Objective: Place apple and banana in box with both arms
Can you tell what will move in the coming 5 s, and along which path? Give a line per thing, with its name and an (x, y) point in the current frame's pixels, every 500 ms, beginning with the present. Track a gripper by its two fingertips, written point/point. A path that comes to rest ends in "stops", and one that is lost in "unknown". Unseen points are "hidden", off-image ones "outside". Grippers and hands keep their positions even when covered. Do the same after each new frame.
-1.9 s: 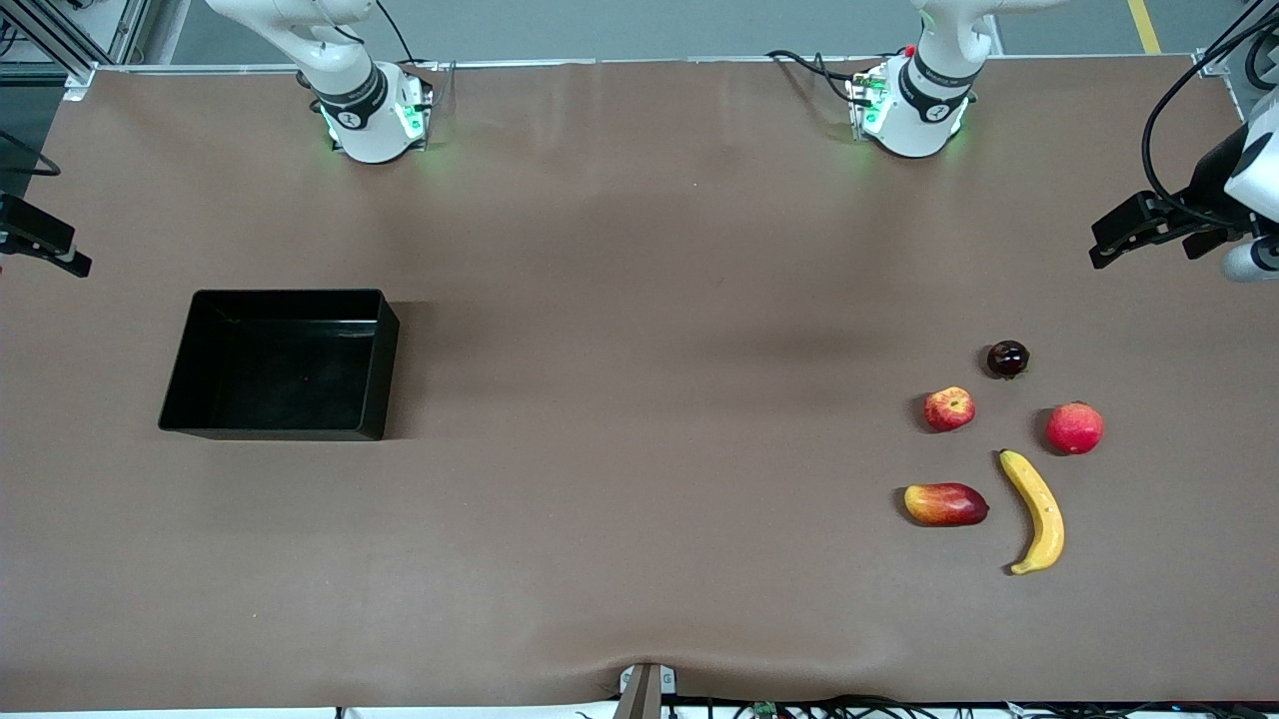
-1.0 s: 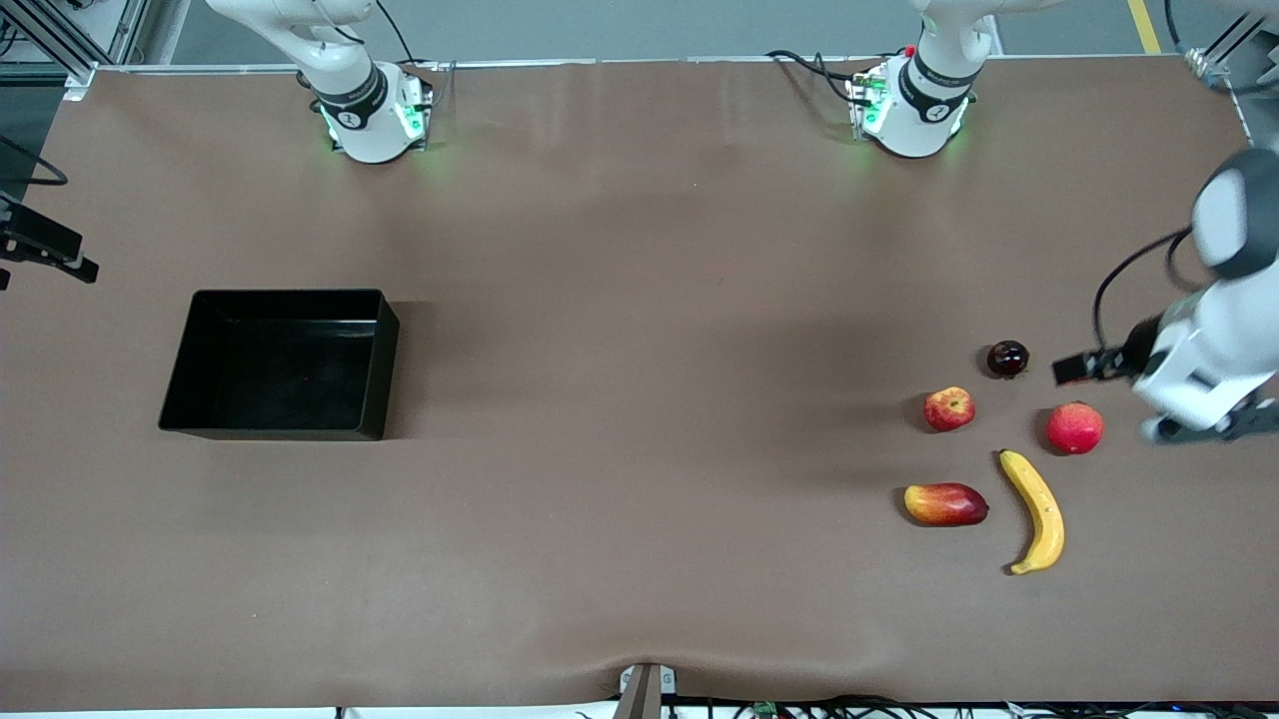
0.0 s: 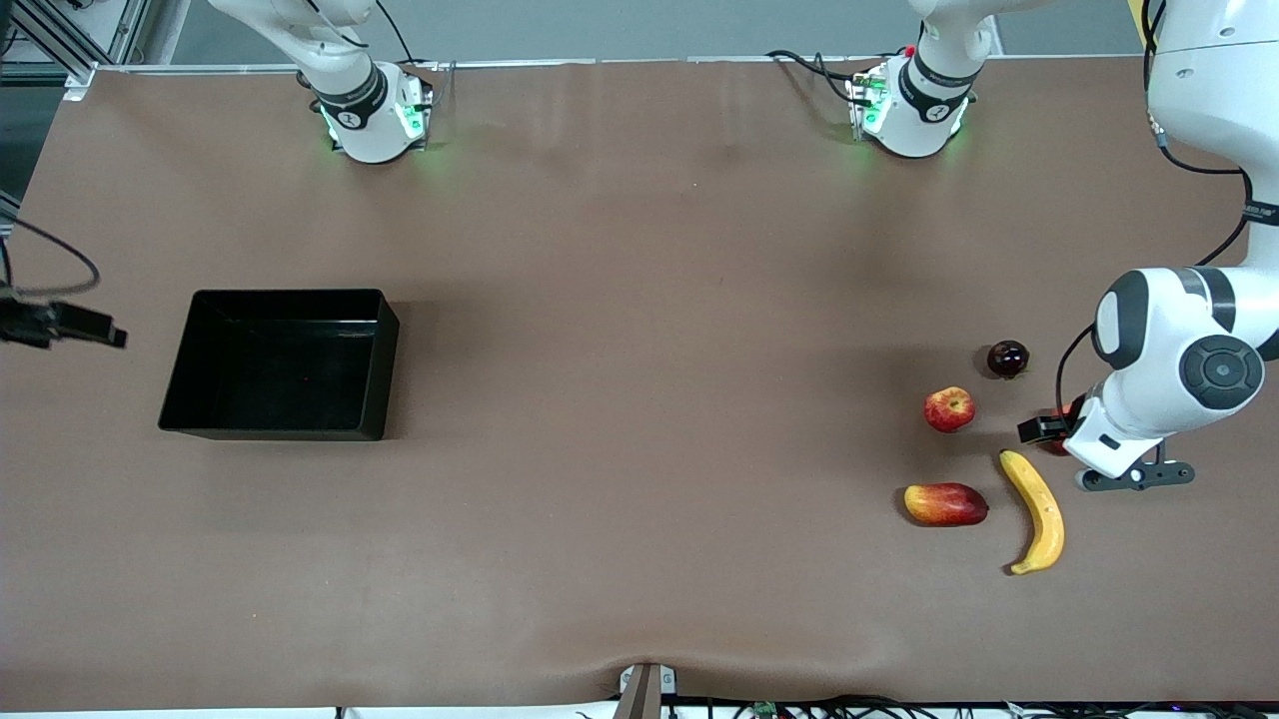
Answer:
black box: (280, 364) (280, 364) (281, 364) (281, 364) (281, 356) (278, 339) (306, 329) (402, 336) (499, 342) (609, 360) (666, 375)
red-yellow apple: (949, 409) (949, 409) (947, 406) (945, 403) (933, 401) (909, 399) (889, 394) (877, 384) (864, 374) (890, 364) (842, 342)
robot's left gripper: (1031, 439)/(1093, 432) (970, 433)/(1024, 424) (943, 428)/(994, 419) (939, 425)/(977, 418) (918, 426)/(947, 422) (898, 429)/(927, 427) (877, 420)/(906, 419) (881, 417)/(911, 413) (846, 401)/(876, 394) (883, 395)/(916, 386) (847, 380)/(881, 372)
robot's right gripper: (47, 338)/(118, 338) (76, 388)/(137, 393) (111, 381)/(163, 381) (164, 373)/(192, 372) (185, 368)/(188, 368) (172, 354)/(175, 353) (175, 350)/(178, 349) (266, 354)/(269, 353) (383, 359)/(386, 359) (513, 371)/(516, 371) (567, 375)/(570, 375)

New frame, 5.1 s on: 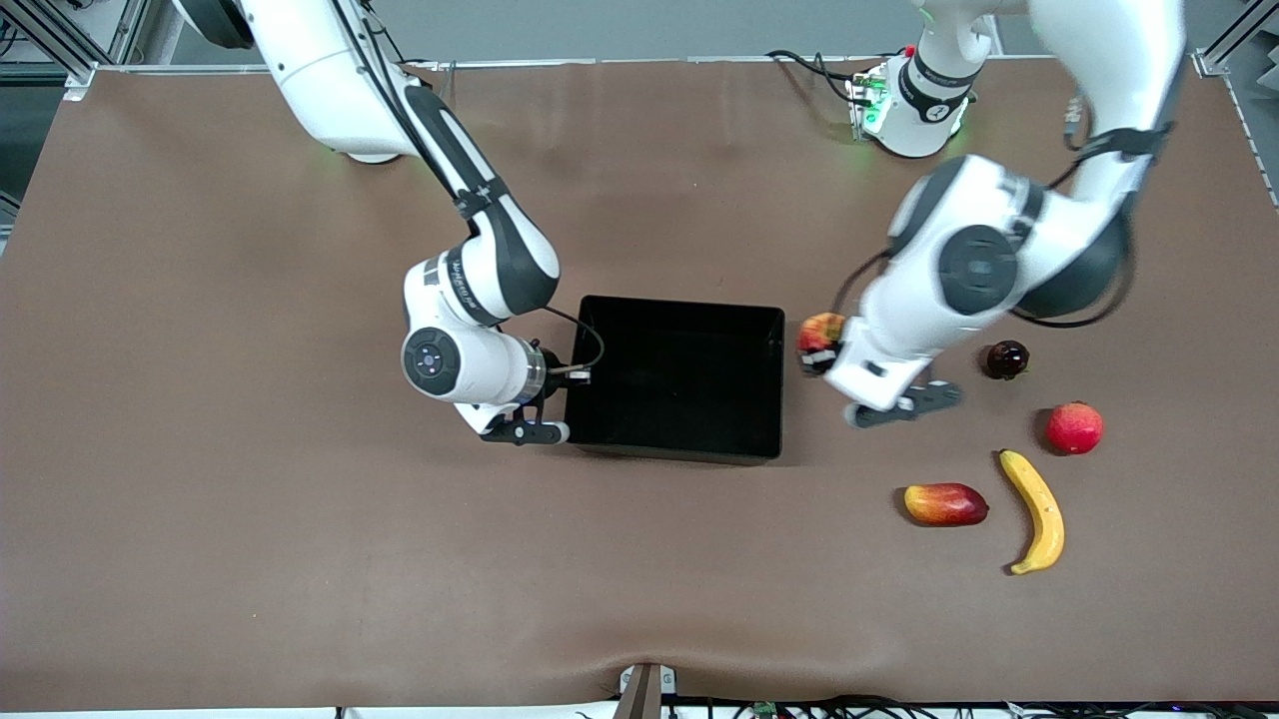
red-yellow apple: (823, 336) (745, 347) (730, 351) hidden (729, 354) stops
yellow banana: (1039, 511) (1039, 511) (1039, 511) (1039, 511) (1039, 511) (1039, 511) (1039, 511) (1039, 511) (1050, 511) (1042, 490) (992, 456)
robot's left gripper: (815, 371)/(848, 363) (735, 379)/(765, 371) (715, 378)/(744, 372) (713, 384)/(751, 376) (785, 419)/(846, 402) (968, 464)/(1033, 445) (1033, 511)/(1094, 497) (1020, 508)/(1077, 497) (1048, 510)/(1069, 505) (1064, 520)/(1086, 515) (994, 456)/(1019, 450)
robot's right gripper: (574, 378)/(577, 378) (579, 383)/(594, 383) (509, 372)/(562, 372) (403, 354)/(467, 352) (255, 328)/(322, 334) (64, 307)/(146, 309) (52, 307)/(129, 301) (45, 301)/(121, 297) (28, 290)/(112, 285) (2, 283)/(91, 279) (4, 282)/(92, 277)

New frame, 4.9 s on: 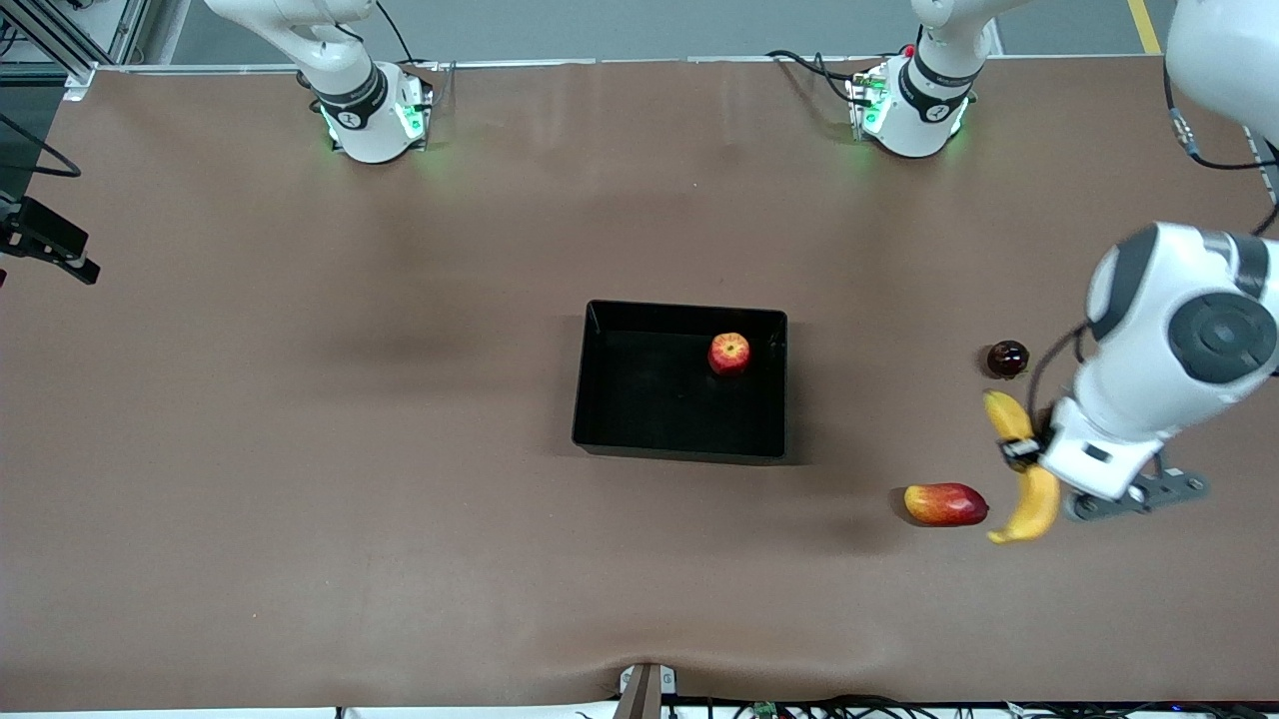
yellow banana: (1029, 467) (823, 403) (725, 385) (661, 389) (649, 385) stops
robot's left gripper: (1020, 467)/(1045, 462) (825, 403)/(849, 398) (721, 377)/(742, 372) (663, 387)/(683, 383) (652, 383)/(670, 381) (645, 401)/(683, 397) (773, 435)/(839, 414) (1001, 385)/(1084, 368) (1060, 317)/(1150, 308) (1075, 259)/(1164, 249) (1063, 247)/(1151, 239)
robot's right gripper: (4, 282)/(92, 278) (13, 275)/(100, 270) (26, 258)/(111, 253) (27, 256)/(113, 250) (26, 255)/(111, 249) stops

